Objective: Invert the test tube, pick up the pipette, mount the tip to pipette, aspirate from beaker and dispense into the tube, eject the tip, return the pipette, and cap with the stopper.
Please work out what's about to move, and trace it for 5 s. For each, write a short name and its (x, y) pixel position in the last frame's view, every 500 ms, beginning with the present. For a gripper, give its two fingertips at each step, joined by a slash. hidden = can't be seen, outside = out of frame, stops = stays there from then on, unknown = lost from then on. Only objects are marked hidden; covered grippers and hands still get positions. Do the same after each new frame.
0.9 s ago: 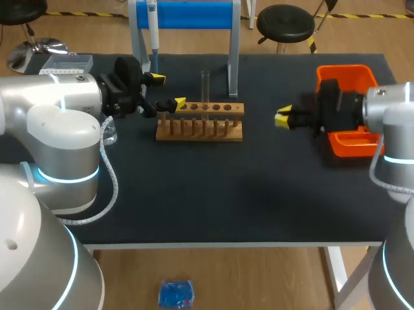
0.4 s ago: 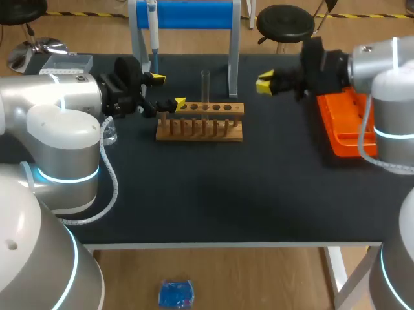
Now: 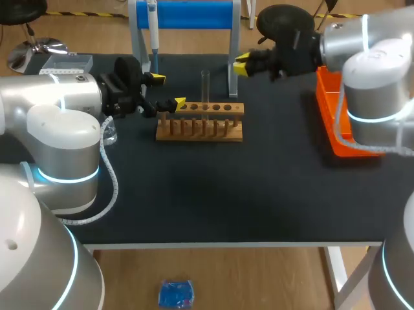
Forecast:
small white stopper: (237, 67) (214, 61) (211, 63) (208, 65) (205, 66) (205, 66) (204, 64) (204, 67) (205, 70) stops
robot's right gripper: (232, 68)/(233, 64) (210, 62)/(211, 58) (207, 65)/(208, 60) (202, 66)/(203, 61) (201, 68)/(201, 64) (201, 68)/(201, 64) (199, 64)/(200, 60) (199, 68)/(200, 65) (200, 72)/(201, 68) (201, 74)/(202, 70) (200, 77)/(203, 58)

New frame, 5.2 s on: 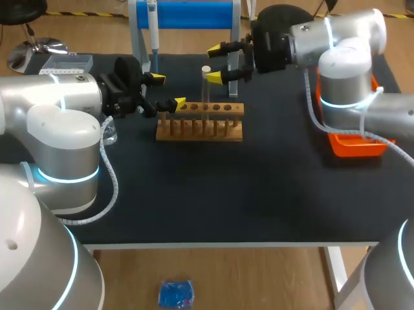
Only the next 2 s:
robot's right gripper: (204, 77)/(205, 56) (206, 74)/(205, 56) (204, 63)/(203, 61) (198, 63)/(198, 63) (196, 65)/(196, 65)

